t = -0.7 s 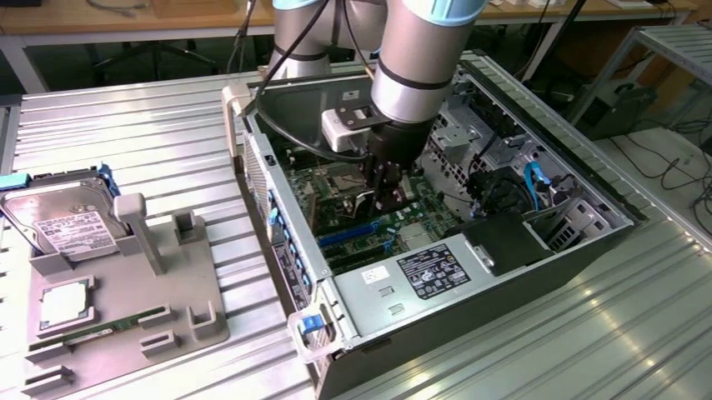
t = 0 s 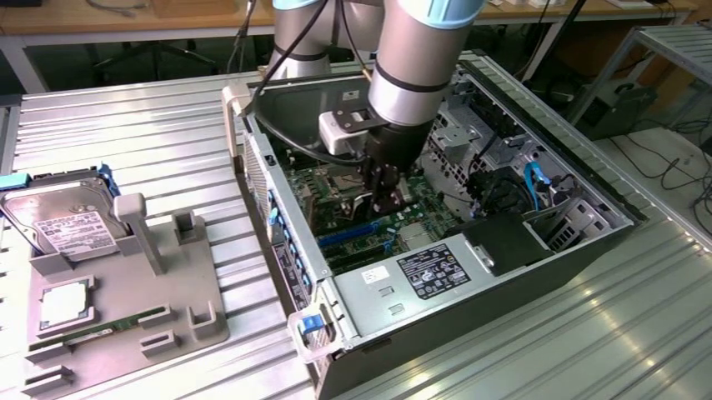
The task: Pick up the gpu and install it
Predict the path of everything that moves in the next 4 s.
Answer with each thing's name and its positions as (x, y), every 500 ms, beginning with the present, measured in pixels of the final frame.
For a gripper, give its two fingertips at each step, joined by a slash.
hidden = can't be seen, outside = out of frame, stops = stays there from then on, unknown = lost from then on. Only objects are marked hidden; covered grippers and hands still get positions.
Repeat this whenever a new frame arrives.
small graphics card: (378, 208) (373, 215) (370, 219) stops
gripper: (368, 205)/(374, 215) (362, 213)/(367, 223) (360, 214)/(366, 224) stops

